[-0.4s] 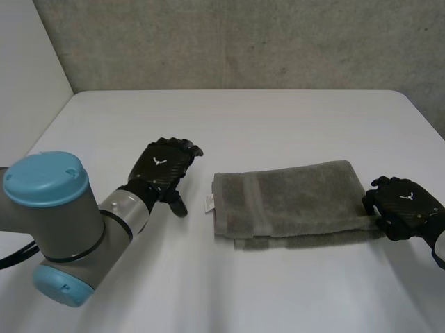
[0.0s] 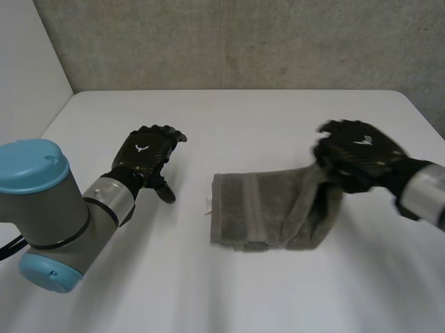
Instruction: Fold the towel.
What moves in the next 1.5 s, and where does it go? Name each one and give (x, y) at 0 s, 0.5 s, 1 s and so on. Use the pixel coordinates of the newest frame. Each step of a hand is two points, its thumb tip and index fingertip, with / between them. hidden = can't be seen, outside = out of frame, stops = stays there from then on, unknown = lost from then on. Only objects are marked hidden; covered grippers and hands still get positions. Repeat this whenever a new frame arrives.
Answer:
gray towel: (277, 207) (248, 210) (249, 214) (250, 216)
left hand: (171, 200)/(185, 139) (169, 193)/(179, 132) (200, 230)/(210, 172) (218, 253)/(228, 196)
right hand: (330, 177)/(320, 162) (220, 239)/(200, 219) (255, 243)/(236, 201) (277, 245)/(258, 190)

